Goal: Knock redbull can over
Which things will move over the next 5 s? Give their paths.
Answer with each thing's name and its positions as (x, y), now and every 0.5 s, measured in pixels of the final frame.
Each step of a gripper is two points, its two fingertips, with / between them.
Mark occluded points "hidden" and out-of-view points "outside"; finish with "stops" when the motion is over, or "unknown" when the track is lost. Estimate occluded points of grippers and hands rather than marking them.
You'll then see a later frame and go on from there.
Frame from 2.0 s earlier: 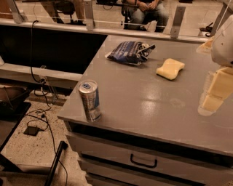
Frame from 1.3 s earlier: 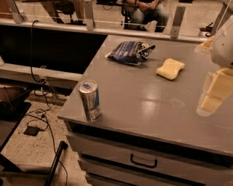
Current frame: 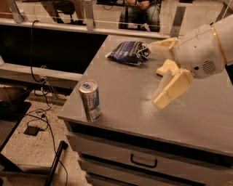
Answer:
robot gripper with yellow fingers: (153, 108)/(149, 46) (125, 113)/(130, 60) (117, 117)/(121, 65) (110, 122)/(113, 71) (107, 122)/(109, 69) (102, 121)/(105, 66) (92, 120)/(98, 62) (84, 122)/(97, 71) (78, 125)/(98, 79) (78, 126)/(97, 75) (78, 126)/(96, 73)

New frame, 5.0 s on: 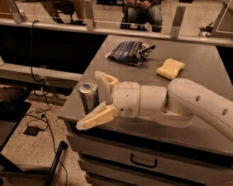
silver and blue Red Bull can: (90, 101) (90, 101) (90, 101) (89, 103) (93, 98) (100, 90) (111, 80) (124, 74) (127, 79) (124, 85) (120, 89)
robot gripper with yellow fingers: (78, 126)/(96, 73) (78, 127)/(96, 76) (79, 129)/(96, 79) (75, 117)/(87, 89) (79, 105)/(88, 86) (87, 93)/(95, 77) (98, 84)/(106, 67) (112, 80)/(116, 65) (115, 86)/(118, 70) (113, 93)/(116, 76) (110, 98)/(114, 82)

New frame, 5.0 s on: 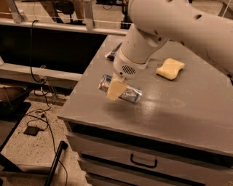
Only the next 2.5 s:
silver and blue Red Bull can: (120, 89) (119, 89) (118, 89) (117, 89) (117, 85) (120, 85)
robot gripper with yellow fingers: (110, 98)/(114, 82) (109, 99)/(112, 82) (107, 103)/(113, 76) (106, 110)/(116, 67) (106, 111)/(118, 64) (112, 112)/(124, 66)

